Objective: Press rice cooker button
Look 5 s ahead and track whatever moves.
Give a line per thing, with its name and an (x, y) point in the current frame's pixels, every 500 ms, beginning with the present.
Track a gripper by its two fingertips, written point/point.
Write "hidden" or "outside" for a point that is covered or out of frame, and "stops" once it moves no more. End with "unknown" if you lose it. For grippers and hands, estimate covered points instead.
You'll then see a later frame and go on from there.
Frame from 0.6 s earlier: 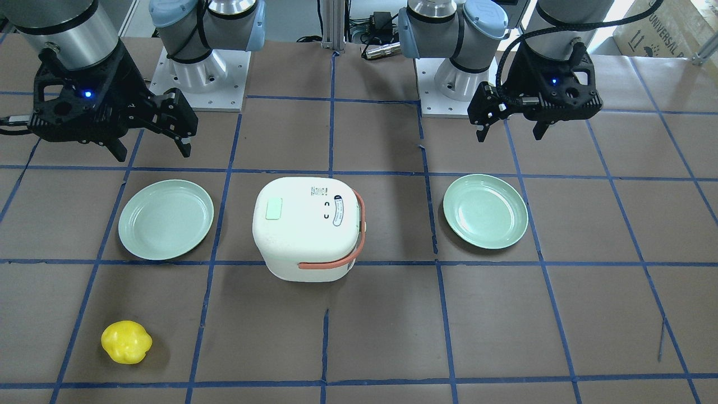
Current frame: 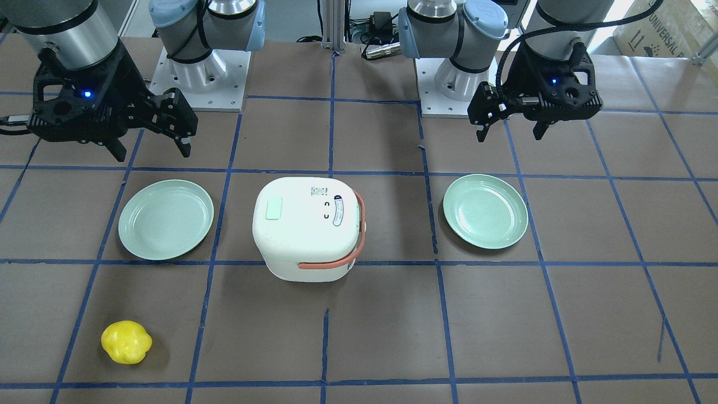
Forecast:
robot's right gripper: (104, 48)/(23, 37) (102, 49)/(26, 40) (82, 56)/(73, 55) (121, 73)/(120, 73) (152, 102)/(151, 102) (177, 120)/(176, 121) (190, 127)/(189, 127) (199, 129)/(198, 130) (202, 134)/(200, 135) (201, 138)/(200, 138) (201, 141)/(200, 141)

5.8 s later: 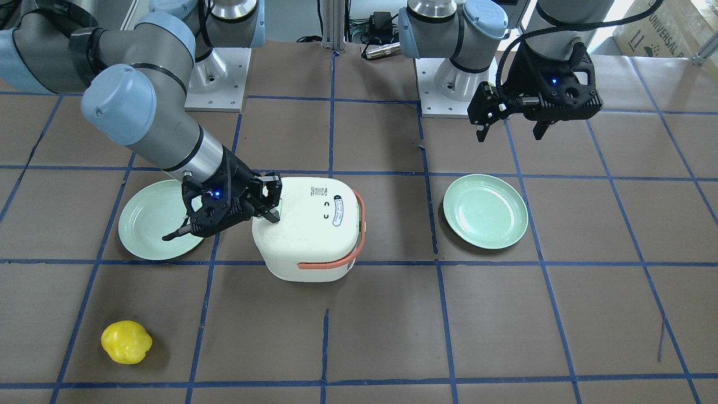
robot's right gripper: (200, 145)/(199, 146) (200, 148)/(199, 148) (200, 149)/(199, 149) (207, 130)/(189, 136) (209, 83)/(148, 95) (155, 55)/(78, 53) (110, 43)/(27, 31) (118, 49)/(40, 38) stops

